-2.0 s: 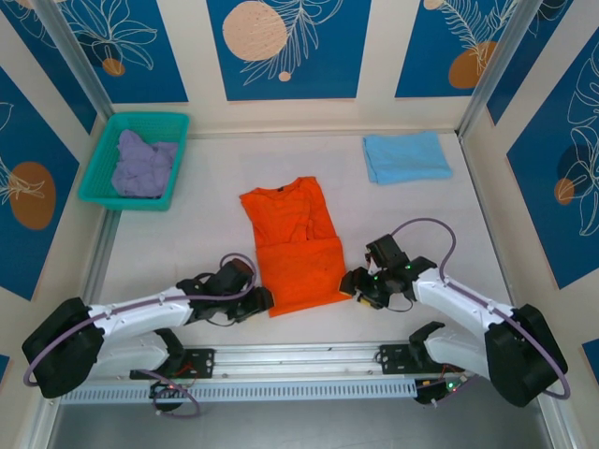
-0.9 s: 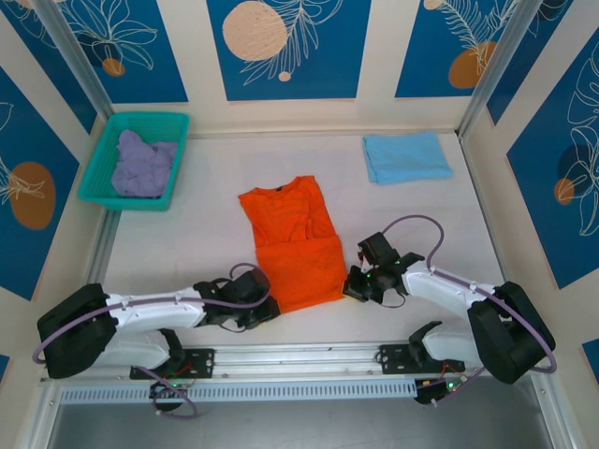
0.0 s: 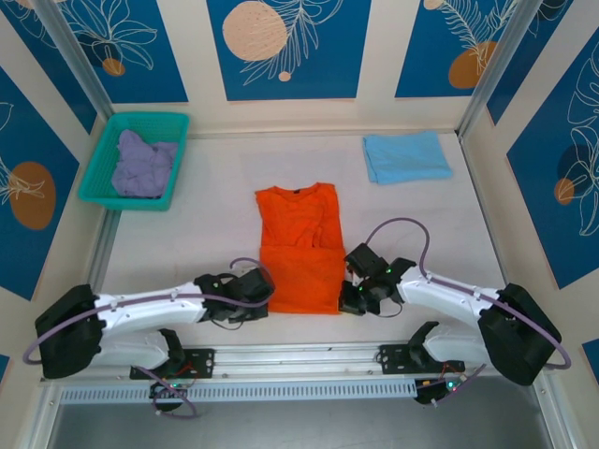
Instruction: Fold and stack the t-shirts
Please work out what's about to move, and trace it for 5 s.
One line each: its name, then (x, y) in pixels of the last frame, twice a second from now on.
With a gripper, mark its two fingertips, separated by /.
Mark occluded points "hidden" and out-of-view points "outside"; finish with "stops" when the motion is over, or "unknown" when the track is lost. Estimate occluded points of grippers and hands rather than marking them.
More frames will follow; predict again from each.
orange t-shirt: (300, 250) (299, 267) (297, 243) (295, 237) (298, 216) (300, 210) (300, 211) (295, 229) (289, 247) (283, 265) (280, 261)
robot's left gripper: (259, 308)/(259, 308) (245, 317)/(245, 317) (245, 251)/(245, 251) (253, 210)/(253, 210) (257, 189)/(258, 189) (233, 173)/(246, 164) (282, 216)/(290, 213) (262, 269)/(270, 267) (225, 265)/(243, 261) (232, 240)/(251, 238) (251, 238)/(252, 238)
robot's right gripper: (342, 309)/(343, 309) (338, 328)/(339, 328) (334, 262)/(335, 262) (337, 227)/(337, 227) (334, 195)/(336, 197) (344, 170)/(357, 186) (314, 226)/(318, 230) (309, 274)/(314, 276) (321, 260)/(342, 263) (313, 222)/(326, 224) (313, 231)/(320, 232)

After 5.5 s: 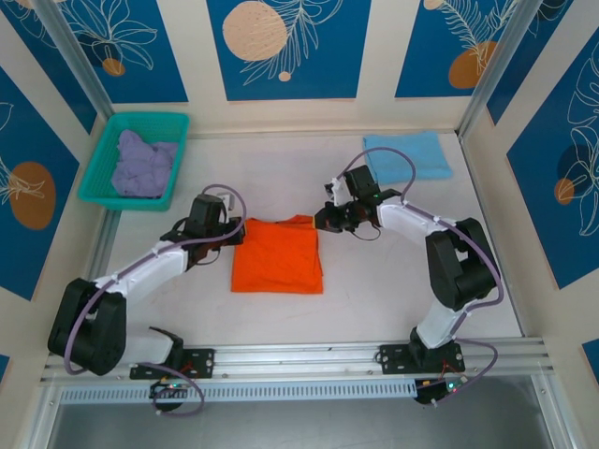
orange t-shirt: (278, 257) (267, 239) (256, 233) (259, 228) (271, 219) (283, 210) (307, 192) (349, 163) (378, 146) (387, 150) (396, 153)
robot's left gripper: (241, 227)/(241, 227) (223, 223)/(223, 223) (198, 228)/(212, 220) (221, 229)/(242, 222) (212, 262)/(241, 253) (191, 246)/(223, 233) (186, 262)/(216, 247) (190, 261)/(220, 246) (194, 262)/(223, 247) (196, 264)/(225, 248) (200, 265)/(229, 250)
robot's right gripper: (315, 225)/(315, 225) (304, 203)/(305, 203) (308, 189)/(317, 196) (275, 215)/(295, 217) (268, 220)/(284, 218) (283, 217)/(284, 217) (341, 164)/(343, 164) (369, 131)/(370, 131) (393, 118)/(394, 118) (417, 126)/(418, 126) (425, 133)/(449, 139)

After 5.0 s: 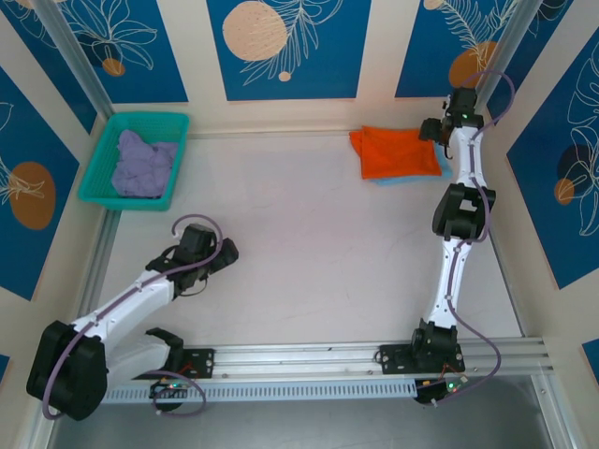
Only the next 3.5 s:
robot's left gripper: (200, 265)/(229, 250) (183, 233)/(214, 217) (142, 207)/(183, 199) (143, 228)/(177, 219) (162, 221)/(194, 216) (169, 219)/(202, 217) (181, 212)/(212, 215) (181, 212)/(213, 215)
robot's right gripper: (425, 133)/(449, 139) (378, 149)/(409, 156) (396, 212)/(429, 218) (390, 222)/(421, 227) (379, 210)/(410, 210) (372, 222)/(403, 218) (383, 204)/(414, 204) (382, 205)/(413, 206)

